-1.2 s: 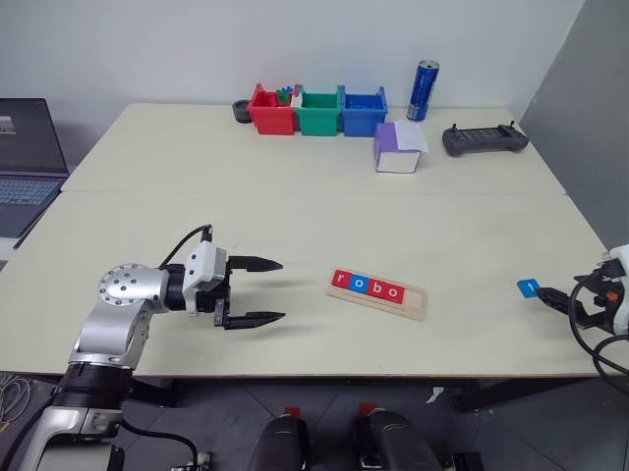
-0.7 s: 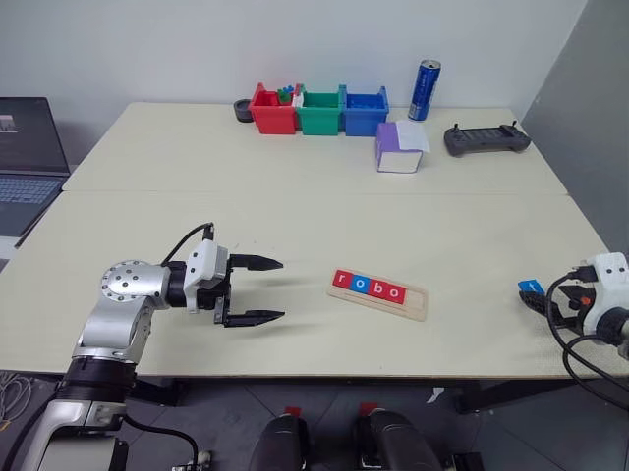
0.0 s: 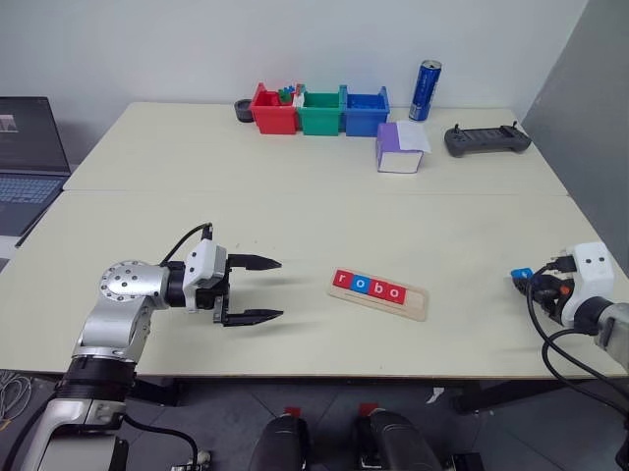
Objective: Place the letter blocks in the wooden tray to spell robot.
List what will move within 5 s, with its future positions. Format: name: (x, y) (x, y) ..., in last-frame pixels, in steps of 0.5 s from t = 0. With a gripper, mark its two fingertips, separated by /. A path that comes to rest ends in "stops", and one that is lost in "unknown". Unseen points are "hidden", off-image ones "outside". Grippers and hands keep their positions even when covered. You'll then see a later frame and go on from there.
blue letter t block: (523, 276) (481, 279) (465, 284) (461, 285) (452, 282) (437, 277) (423, 284) (420, 291) (416, 298) stops
right gripper: (516, 276)/(512, 279) (474, 279)/(470, 283) (464, 273)/(461, 288) (470, 258)/(468, 292) (457, 260)/(458, 292) (441, 264)/(443, 287) (427, 276)/(427, 296) (424, 282)/(422, 302) (421, 289)/(418, 309) stops

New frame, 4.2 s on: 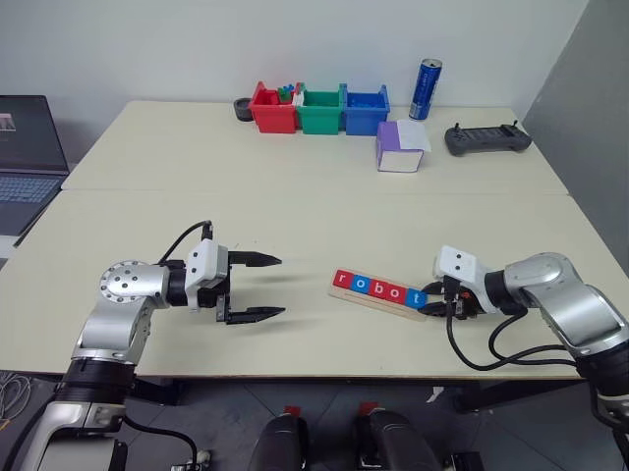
right gripper: (421, 290)/(417, 310) (421, 290)/(417, 310) (422, 290)/(418, 310) (422, 290)/(419, 310) (419, 290)/(416, 310) (417, 290)/(413, 310) (415, 288)/(411, 312) (418, 280)/(414, 315) (417, 283)/(413, 311) (408, 298)/(404, 305) (410, 296)/(409, 303)

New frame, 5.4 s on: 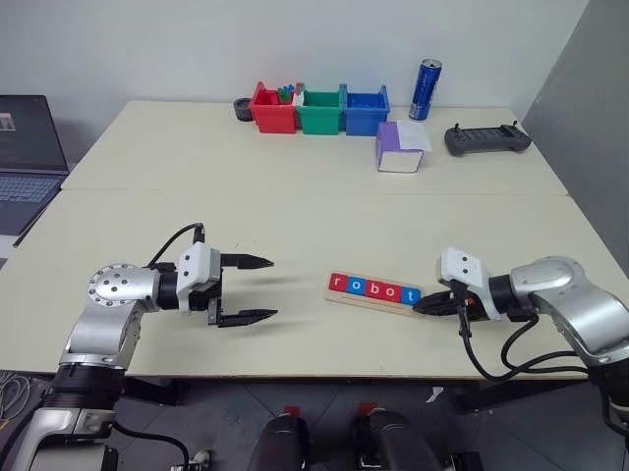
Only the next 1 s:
right gripper: (415, 303)/(412, 309) (421, 300)/(419, 305) (428, 296)/(427, 301)

